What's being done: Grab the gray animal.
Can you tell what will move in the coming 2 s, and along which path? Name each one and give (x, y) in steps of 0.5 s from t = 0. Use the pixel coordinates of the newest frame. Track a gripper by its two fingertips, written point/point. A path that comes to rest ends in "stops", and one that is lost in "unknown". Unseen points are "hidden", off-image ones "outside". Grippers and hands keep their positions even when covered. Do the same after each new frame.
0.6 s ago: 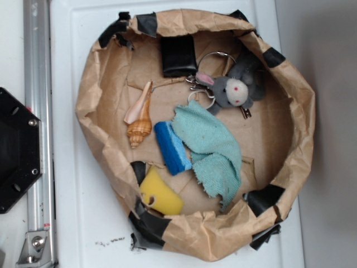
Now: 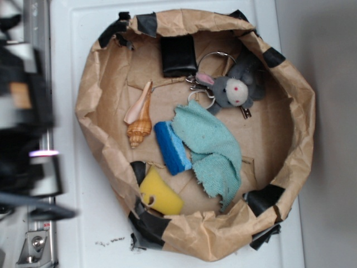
black robot gripper: (25, 61)/(39, 173) (146, 72)/(147, 156) (204, 61)/(201, 131) (227, 61)/(220, 121) (241, 61)/(231, 114)

